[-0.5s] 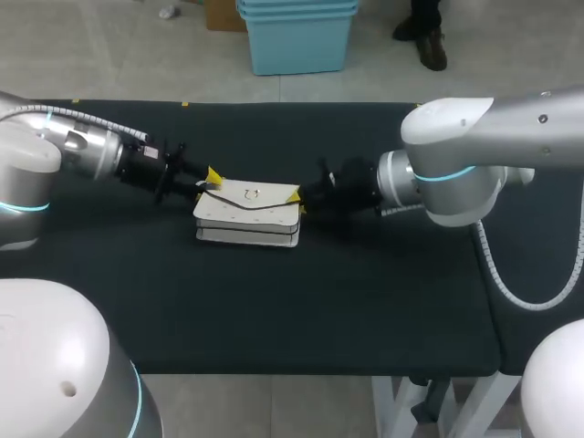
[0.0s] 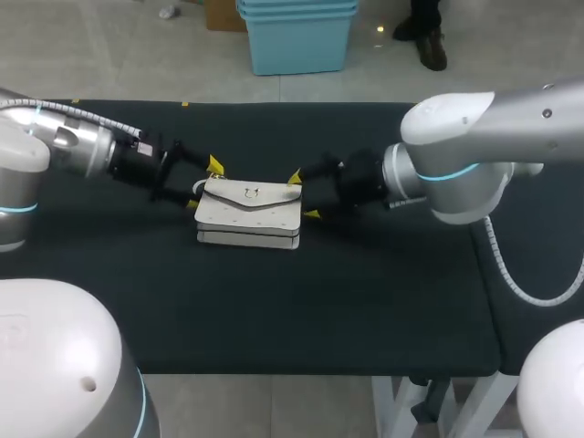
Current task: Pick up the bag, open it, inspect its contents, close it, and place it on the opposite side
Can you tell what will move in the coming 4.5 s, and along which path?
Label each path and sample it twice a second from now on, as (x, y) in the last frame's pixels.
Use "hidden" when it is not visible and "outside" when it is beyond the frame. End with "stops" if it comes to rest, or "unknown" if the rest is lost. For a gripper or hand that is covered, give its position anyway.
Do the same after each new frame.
white handbag: (248, 213) (249, 212) (249, 212) (234, 205) (214, 197) (193, 189) (175, 182) (157, 172) (122, 153) (102, 143)
robot's left gripper: (208, 185) (203, 198) (205, 199) (203, 197) (187, 186) (148, 171) (132, 164) (117, 152) (73, 140) (54, 132)
robot's right gripper: (302, 198) (325, 188) (340, 180) (346, 175) (372, 163) (417, 146) (421, 144) (431, 141) (460, 135) (471, 126)

